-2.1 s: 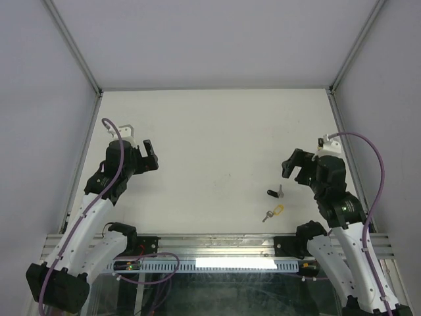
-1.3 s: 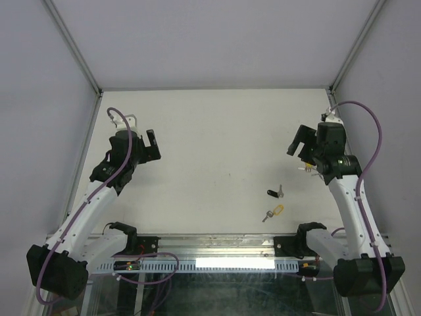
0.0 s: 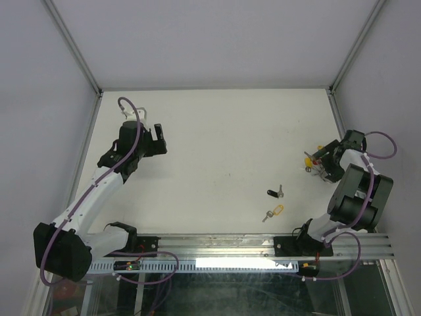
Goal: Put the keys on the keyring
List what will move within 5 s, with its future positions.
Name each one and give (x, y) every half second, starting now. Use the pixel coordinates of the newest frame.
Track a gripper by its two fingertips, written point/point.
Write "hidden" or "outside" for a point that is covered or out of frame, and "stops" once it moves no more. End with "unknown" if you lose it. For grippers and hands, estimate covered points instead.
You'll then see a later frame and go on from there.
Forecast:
large keyring with colourful tagged keys: (320, 166) (319, 166) (312, 165) (293, 165) (271, 166) (257, 167) stops
key with red tag: (316, 161) (315, 161) hidden hidden (277, 160) hidden hidden hidden hidden (257, 162) (256, 162)
robot's left gripper: (144, 146)/(165, 143) (142, 146)/(163, 143) (137, 149)/(160, 146) (136, 152)/(158, 149) (136, 153)/(158, 151) (143, 159)/(166, 155) (176, 165)/(192, 164) (185, 164)/(201, 163) (182, 164)/(199, 163) (180, 166)/(197, 165) (178, 167)/(195, 165)
robot's right gripper: (315, 160)/(326, 176) (309, 158)/(321, 172) (292, 157)/(303, 167) (267, 157)/(275, 161) (249, 158)/(251, 159) (237, 163)/(237, 163) (234, 166)/(234, 166) (243, 162)/(249, 163) (249, 163)/(256, 163) (230, 164)/(236, 164) (234, 168)/(239, 167)

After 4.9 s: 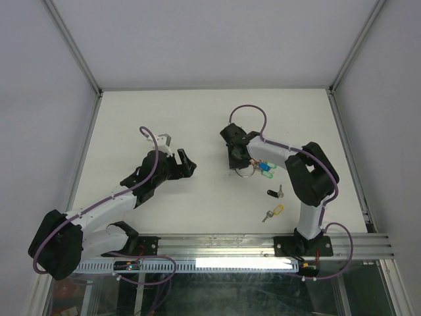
large keyring with colourful tagged keys: (255, 169) (254, 167) (253, 169) (253, 169) (250, 168) (245, 168) (243, 167) (243, 167) (244, 169) (241, 171) (237, 173)
key with red tag: (257, 163) (255, 161) (254, 163) (254, 163) (250, 162) (246, 162) (243, 162) (243, 162) (243, 164) (243, 166) (241, 167)
robot's left gripper: (178, 167)/(195, 165) (177, 167)/(194, 166) (181, 167)/(197, 166) (181, 167)/(198, 166) (181, 167)/(198, 166) (180, 168)/(197, 168) (194, 165)/(209, 165) (217, 169)/(227, 171) (218, 172)/(224, 174) (223, 173)/(224, 173) (214, 170)/(214, 170)
robot's right gripper: (234, 168)/(239, 167) (234, 166)/(234, 166) (232, 163)/(232, 163) (232, 168)/(237, 168) (232, 168)/(233, 168) (223, 168)/(223, 168) (251, 154)/(254, 155) (274, 163)/(277, 165) (274, 167)/(277, 168) stops

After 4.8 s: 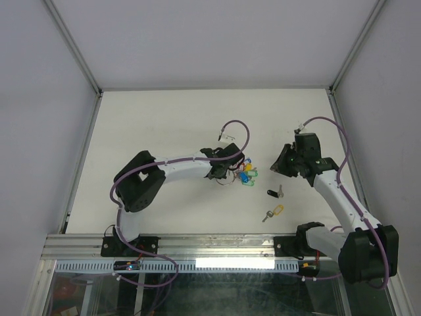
robot's left gripper: (215, 173)/(216, 173) (212, 167)/(215, 168) (186, 168)/(191, 168) (186, 175)/(191, 176) (187, 175)/(192, 175) (187, 175)/(192, 175) (187, 175)/(192, 175) (187, 175)/(192, 175) (187, 175)/(192, 175) (187, 175)/(193, 176) (193, 171)/(203, 173)
robot's right gripper: (272, 168)/(274, 169) (265, 169)/(270, 171) (239, 175)/(244, 175) (229, 167)/(235, 167) (231, 161)/(236, 161) (230, 161)/(234, 160) (229, 160)/(233, 160) (227, 159)/(231, 159) stops

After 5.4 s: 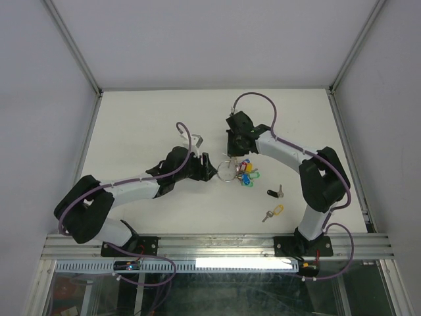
large keyring with colourful tagged keys: (238, 171) (239, 171) (238, 172) (228, 173) (217, 177) (217, 181) (225, 183) (228, 181) stops
key with red tag: (243, 167) (243, 167) (241, 167) (233, 167) (228, 165) hidden (226, 167) stops
robot's left gripper: (206, 169)/(216, 171) (215, 171)/(224, 175) (225, 171)/(226, 171) (223, 162)/(224, 162) (209, 165)/(210, 166) (212, 185)/(212, 187) (217, 179)/(217, 180) (220, 173)/(220, 174) stops
robot's right gripper: (230, 154)/(230, 154) (228, 155)/(228, 155) (229, 155)/(229, 155) (237, 149)/(246, 150) (250, 152)/(260, 152) (246, 171)/(253, 170) (244, 181)/(248, 182) (238, 171)/(242, 174) (238, 163)/(239, 166) (235, 163)/(236, 166) (233, 167)/(234, 169)

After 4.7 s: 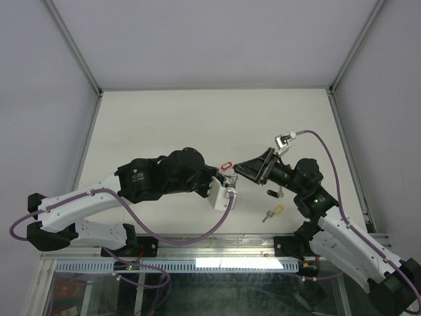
large keyring with colourful tagged keys: (227, 180) (227, 180) (228, 180) (228, 180) (230, 180) (234, 178) (235, 170) (236, 168) (237, 167) (240, 169) (238, 171)
robot's left gripper: (218, 171)/(218, 173) (218, 171)/(218, 173) (219, 170)/(218, 171) (219, 170)/(219, 171) (219, 170)/(219, 171) (223, 173)/(223, 181) (221, 163)/(228, 183) (231, 151)/(241, 168) (240, 155)/(245, 164) (242, 153)/(246, 160) (242, 152)/(244, 156)
robot's right gripper: (233, 166)/(235, 168) (234, 168)/(236, 171) (234, 169)/(236, 171) (236, 169)/(237, 170) (237, 170)/(237, 170) (240, 162)/(240, 162) (246, 150)/(246, 150) (247, 146)/(247, 146) (245, 146)/(245, 146) stops

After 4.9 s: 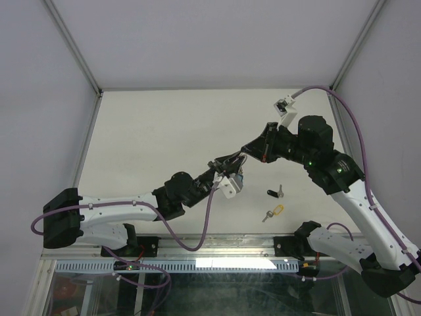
large keyring with colourful tagged keys: (238, 171) (236, 171) (230, 173) (230, 173) (230, 173) (230, 174) (232, 173) (236, 176) (234, 179) stops
robot's left gripper: (242, 152)/(244, 156) (243, 153)/(244, 155) (237, 156)/(237, 157) (235, 155)/(236, 156) (236, 156)/(237, 157) (236, 156)/(236, 157) (235, 153)/(241, 165) (236, 156)/(239, 164) (239, 160)/(239, 162) stops
robot's right gripper: (243, 148)/(243, 148) (242, 147)/(244, 147) (249, 144)/(256, 142) (240, 150)/(248, 150) (236, 155)/(242, 156) (236, 157)/(236, 157) (239, 158)/(239, 158) (239, 161)/(239, 161) (238, 162)/(238, 162) (240, 161)/(245, 156) (239, 159)/(243, 156)

